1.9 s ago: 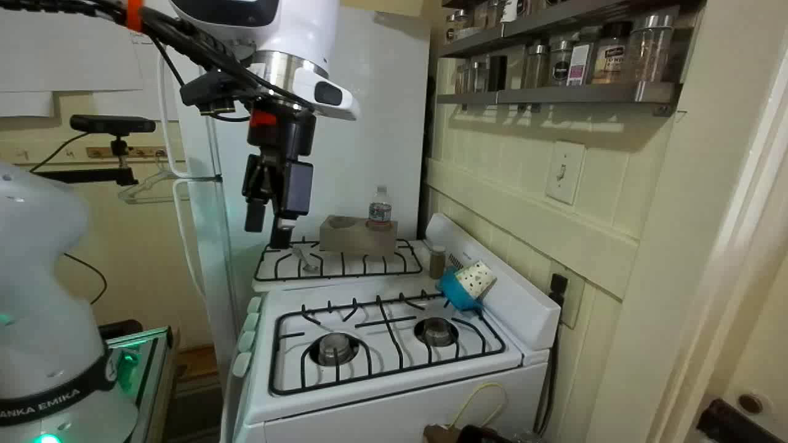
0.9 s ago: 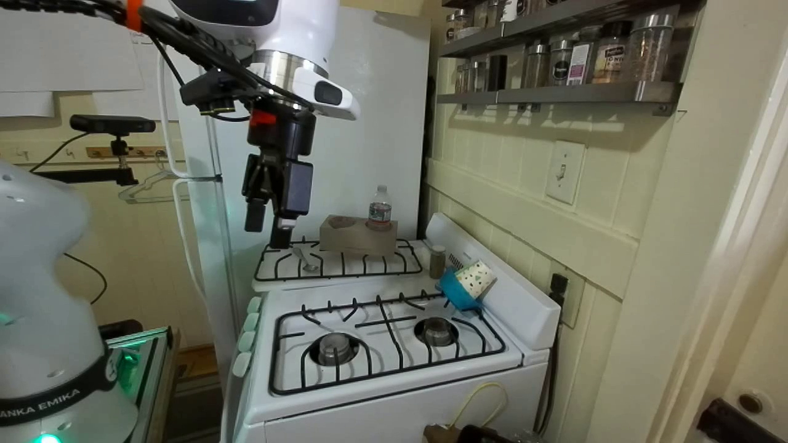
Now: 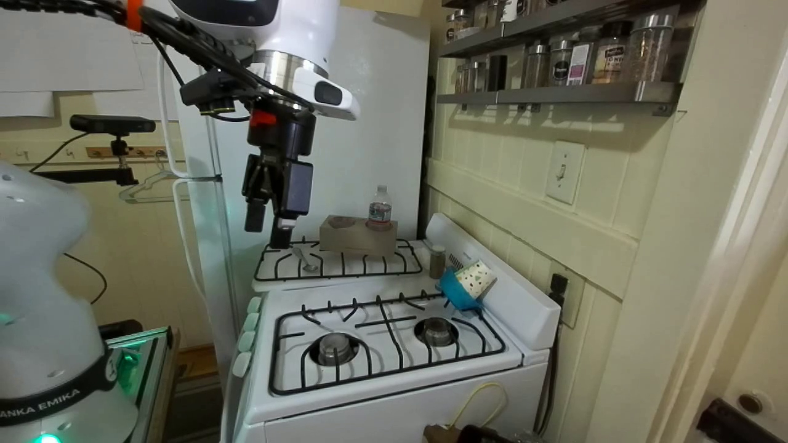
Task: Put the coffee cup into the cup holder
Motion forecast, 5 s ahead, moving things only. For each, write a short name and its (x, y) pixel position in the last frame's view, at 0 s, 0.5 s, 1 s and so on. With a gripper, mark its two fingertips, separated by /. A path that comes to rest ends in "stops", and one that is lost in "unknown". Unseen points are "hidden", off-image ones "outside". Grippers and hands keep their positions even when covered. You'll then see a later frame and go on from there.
gripper: (279, 249)/(254, 234) (279, 249)/(254, 234) (279, 249)/(254, 234) (279, 249)/(254, 234) (279, 249)/(254, 234) (279, 249)/(254, 234) (279, 249)/(254, 234) (304, 244)/(281, 232) (405, 244)/(385, 233) (434, 247)/(420, 234) (452, 248)/(433, 237)

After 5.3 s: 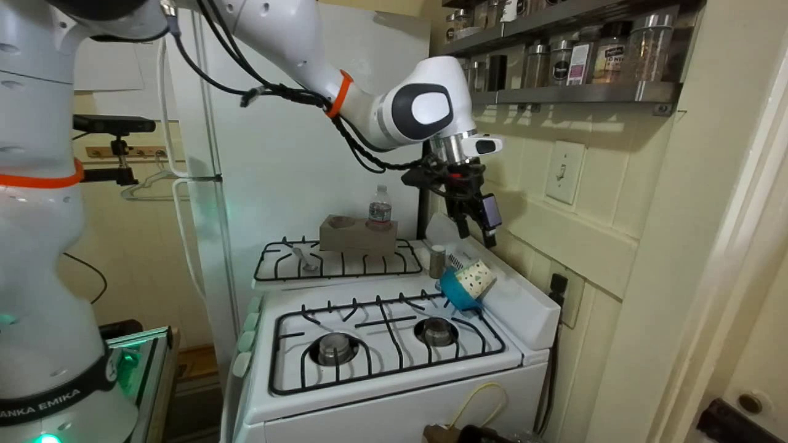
patterned paper coffee cup: (470, 283) (470, 283) (470, 283) (470, 283) (470, 283) (470, 282) (471, 281) (477, 265) (464, 248) (418, 248) (371, 265)
gripper: (490, 247)/(466, 239) (493, 246)/(469, 238) (486, 255)/(466, 246) (474, 267)/(466, 253) (479, 275)/(474, 259) (488, 278)/(480, 262) (490, 276)/(483, 265) (508, 254)/(500, 245) (495, 228)/(487, 221) (445, 233)/(433, 225) (397, 253)/(384, 243)

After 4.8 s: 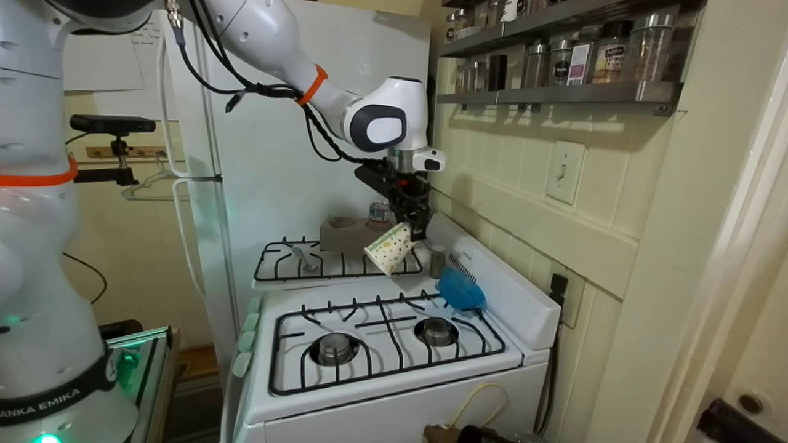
patterned paper coffee cup: (390, 249) (343, 289) (316, 319) (319, 315) stops
gripper: (416, 240)/(403, 231) (369, 285)/(358, 271) (350, 329)/(340, 308) (407, 289)/(396, 273) (419, 244)/(396, 232) (424, 248)/(398, 238) (393, 210)/(362, 208) (350, 209)/(314, 212) (340, 217)/(301, 220) (319, 254)/(277, 257) (326, 264)/(287, 272)

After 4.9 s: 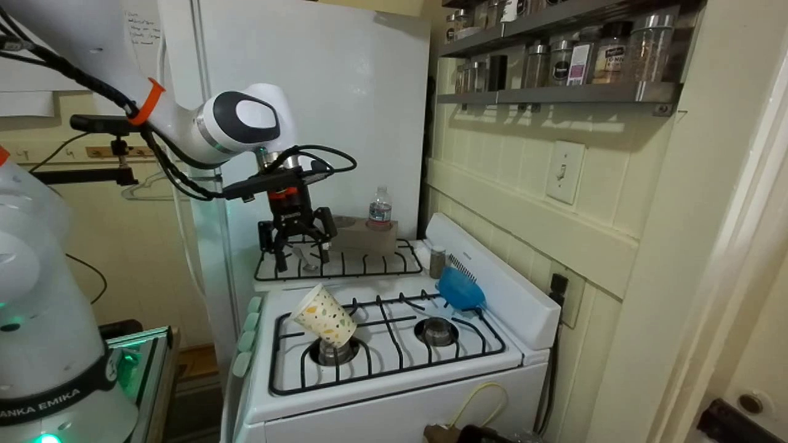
patterned paper coffee cup: (324, 316) (324, 316) (324, 316) (328, 311) (338, 271) (344, 223) (343, 196) (339, 187) (336, 190) (335, 194) (339, 199)
gripper: (325, 263)/(286, 271) (328, 280)/(293, 287) (336, 296)/(314, 299) (340, 289)/(335, 290) (341, 264)/(340, 264) (358, 179)/(358, 179) (354, 170)/(353, 170) (349, 175)/(348, 175) (353, 178)/(352, 177) (348, 184)/(347, 184) (355, 189)/(354, 189)

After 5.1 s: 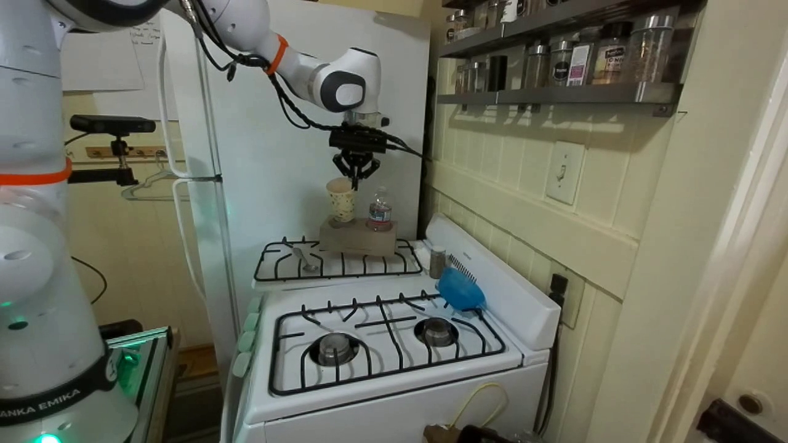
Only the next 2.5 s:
patterned paper coffee cup: (341, 201) (342, 203) (342, 207) (342, 206) (343, 212) (343, 219)
gripper: (356, 190)/(355, 190) (356, 192)/(355, 192) (357, 195)/(357, 195) (358, 194)/(357, 194) (355, 198)/(354, 198) (357, 207)/(356, 207)

